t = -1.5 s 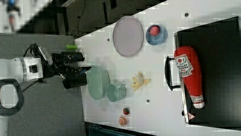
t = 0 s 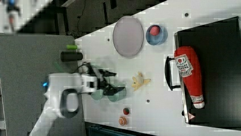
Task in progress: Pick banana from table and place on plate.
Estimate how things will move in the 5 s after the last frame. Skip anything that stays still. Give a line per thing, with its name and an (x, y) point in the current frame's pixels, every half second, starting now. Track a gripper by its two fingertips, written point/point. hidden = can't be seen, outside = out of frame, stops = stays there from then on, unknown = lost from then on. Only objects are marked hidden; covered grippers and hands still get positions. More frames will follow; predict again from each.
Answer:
yellow peeled plush banana: (140, 81) (140, 81) (140, 83) (138, 84) (125, 81) (113, 79) (101, 76) (108, 62) (115, 48) (118, 41) (120, 37)
robot gripper: (116, 74)/(125, 88) (128, 74)/(136, 86) (134, 78)/(140, 87) (137, 82)/(142, 88) (124, 80)/(129, 86) (111, 78)/(116, 83) (99, 75)/(105, 80) (106, 61)/(112, 65) (112, 46)/(118, 50) (115, 39)/(122, 44) (114, 36)/(122, 42)

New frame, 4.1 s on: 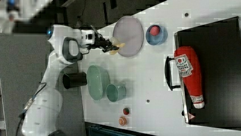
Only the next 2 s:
yellow peeled plush banana: (116, 45) (118, 40) (120, 37) (121, 38) (122, 39)
robot gripper: (113, 44)/(119, 48) (115, 39)/(122, 44) (112, 36)/(120, 42) (101, 37)/(110, 46) (92, 38)/(102, 49)

